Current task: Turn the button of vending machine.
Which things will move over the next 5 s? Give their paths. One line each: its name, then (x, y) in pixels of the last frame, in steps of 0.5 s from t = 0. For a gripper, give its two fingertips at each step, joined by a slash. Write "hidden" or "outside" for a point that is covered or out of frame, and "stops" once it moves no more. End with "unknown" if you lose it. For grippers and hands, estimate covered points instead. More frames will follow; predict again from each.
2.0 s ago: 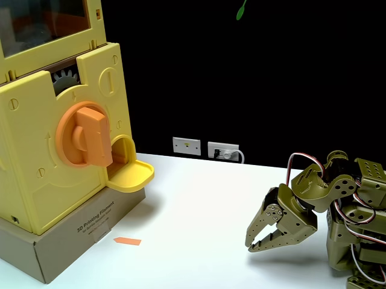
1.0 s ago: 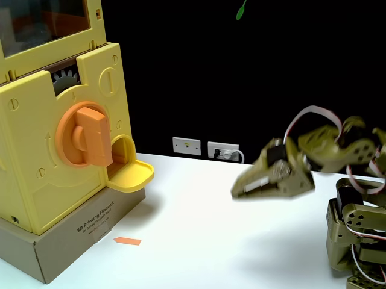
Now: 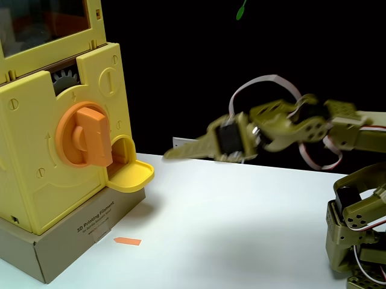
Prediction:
gripper: (169, 156)/(165, 155) (143, 154)/(136, 159) (119, 145)/(108, 152) (118, 137)/(105, 143) (111, 135)/(97, 142) (100, 135)/(88, 140) (99, 131)/(91, 135) (101, 130)/(97, 132) (103, 132)/(99, 134) (105, 133)/(102, 131) (103, 132)/(102, 128)

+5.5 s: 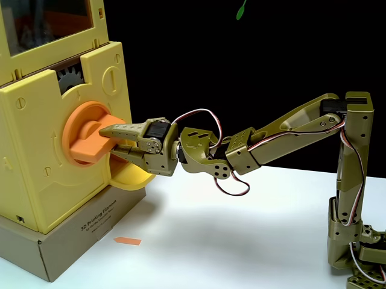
gripper: (102, 137)/(102, 130) (100, 136)/(102, 128) (101, 133)/(104, 127) (103, 131)/(106, 126) (104, 129)/(107, 126) (104, 129)/(107, 127) (107, 130)/(116, 122) (134, 148)/(142, 125) (151, 146)/(137, 129) (137, 136)/(120, 152) (119, 130)/(101, 142)

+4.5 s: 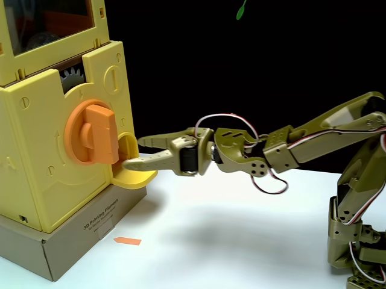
gripper: (137, 136)/(120, 152) (119, 130)/(101, 142) (108, 124)/(95, 132) (106, 125)/(98, 131) (104, 127)/(101, 130) (105, 127)/(102, 128) (104, 130)/(103, 125) (102, 134)/(104, 126) (101, 136)/(104, 129) (100, 135)/(103, 132) (100, 136)/(102, 134)

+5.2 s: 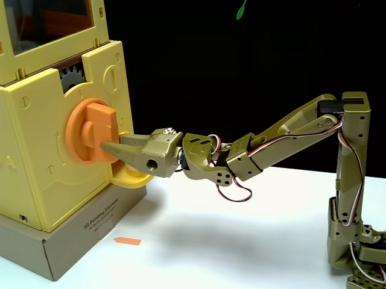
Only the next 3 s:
gripper: (100, 136)/(102, 134) (99, 139)/(103, 136) (106, 146)/(115, 135) (177, 157)/(177, 139) (200, 180)/(200, 180) (222, 221)/(222, 221) (251, 250)/(250, 249)

